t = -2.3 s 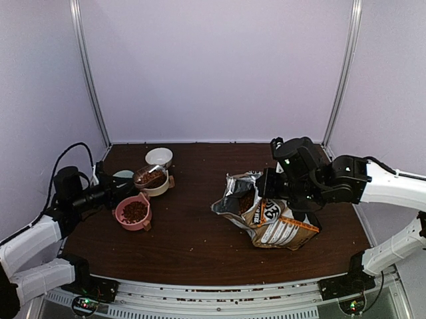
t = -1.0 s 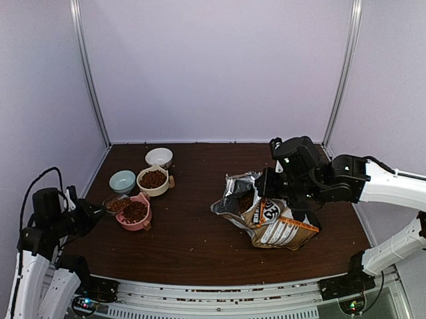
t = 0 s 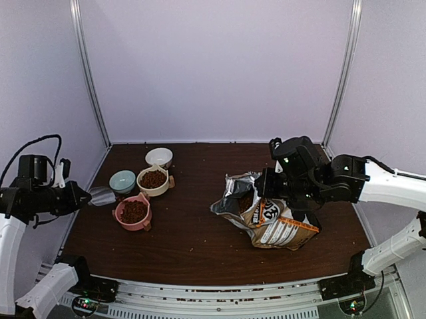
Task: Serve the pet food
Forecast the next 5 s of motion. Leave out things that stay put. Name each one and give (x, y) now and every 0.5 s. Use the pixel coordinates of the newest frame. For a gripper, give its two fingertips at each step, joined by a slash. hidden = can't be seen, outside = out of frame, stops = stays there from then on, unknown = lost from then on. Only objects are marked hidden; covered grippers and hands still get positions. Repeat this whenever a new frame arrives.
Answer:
metal scoop: (99, 196) (103, 189) (168, 179) (188, 184) (194, 192) (192, 195) stops
robot's left gripper: (88, 198)/(91, 197) (91, 189)/(94, 189) (156, 178)/(158, 178) (180, 186)/(183, 185) (181, 193)/(187, 192) (170, 197)/(185, 196) (182, 172)/(200, 176) (210, 198)/(228, 204) (217, 207)/(225, 209) (240, 195)/(241, 195) (256, 190)/(257, 190)
robot's right gripper: (257, 183)/(257, 183) (256, 183)/(256, 183) (252, 183)/(252, 183) (256, 182)/(256, 182) (256, 183)/(256, 183) (257, 184)/(257, 184) (260, 181)/(260, 181) (259, 182)/(259, 182) (258, 181)/(258, 181) (257, 175)/(257, 175) (249, 174)/(252, 173)

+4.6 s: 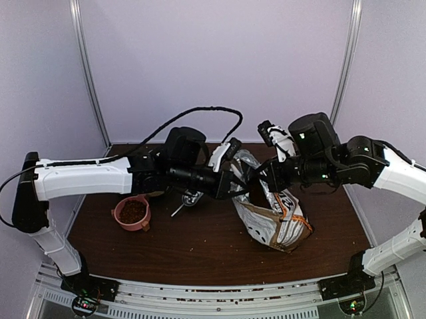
brown and white pet food bag: (270, 206) (265, 207) (260, 209) (258, 209) (254, 213) (249, 222) (249, 225) (250, 223) (243, 220) (232, 216) (226, 215)
robot's left gripper: (248, 190)/(249, 190) (257, 187)/(257, 187) (253, 184)/(254, 185) (254, 182)/(255, 183) (209, 119)/(219, 122) (195, 146)/(202, 162) (218, 177)/(218, 193) (220, 185)/(220, 188) (202, 188)/(202, 189) (186, 180)/(186, 180) (185, 179)/(185, 180)
robot's right gripper: (255, 174)/(255, 174) (247, 165)/(260, 159) (277, 190)/(293, 172) (268, 208)/(275, 196) (262, 204)/(262, 204) (265, 210)/(265, 210) (273, 202)/(273, 202) (275, 199)/(275, 199) (277, 190)/(277, 190) (262, 186)/(264, 182) (269, 182)/(271, 173)

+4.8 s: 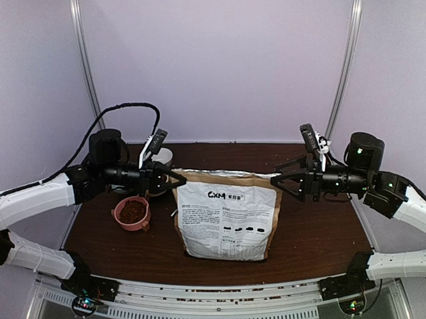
robot's left gripper: (185, 179)/(185, 180) (185, 179)/(185, 180) (185, 180)/(185, 180) (185, 134)/(187, 147) (249, 165)/(252, 184) (252, 181)/(253, 191) (252, 189)/(252, 190) stops
robot's right gripper: (271, 181)/(274, 170) (267, 183)/(268, 177) (267, 181)/(268, 180) (268, 181)/(268, 181) (268, 182)/(268, 182) (268, 182)/(268, 182) (267, 180)/(267, 176) (261, 183)/(261, 175) (259, 182)/(259, 182) (267, 185)/(267, 185) (270, 187)/(271, 184)

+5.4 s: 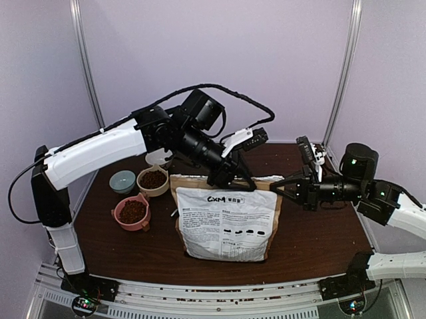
robot's left gripper: (254, 182)/(255, 190) (266, 183)/(267, 191) (263, 186)/(264, 191) (255, 185)/(256, 191) (245, 186)/(245, 187) (240, 185)/(240, 187) (231, 182)/(231, 187) (224, 181)/(224, 182) (217, 179)/(218, 180) (210, 180)/(211, 181) (203, 179)/(204, 181)

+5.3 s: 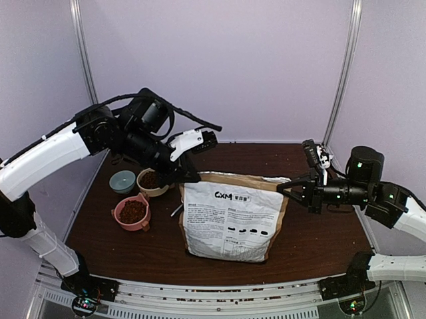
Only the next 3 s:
robot's left gripper: (197, 178)/(197, 179) (192, 177)/(193, 178) (188, 174)/(189, 177) (176, 153)/(183, 175) (182, 128)/(195, 147) (119, 149)/(138, 148) (77, 185)/(97, 180)
robot's right gripper: (278, 187)/(278, 187) (281, 188)/(281, 188) (282, 189)/(282, 189) (286, 192)/(291, 176) (275, 156)/(288, 146) (289, 158)/(309, 162) (325, 172)/(345, 178)

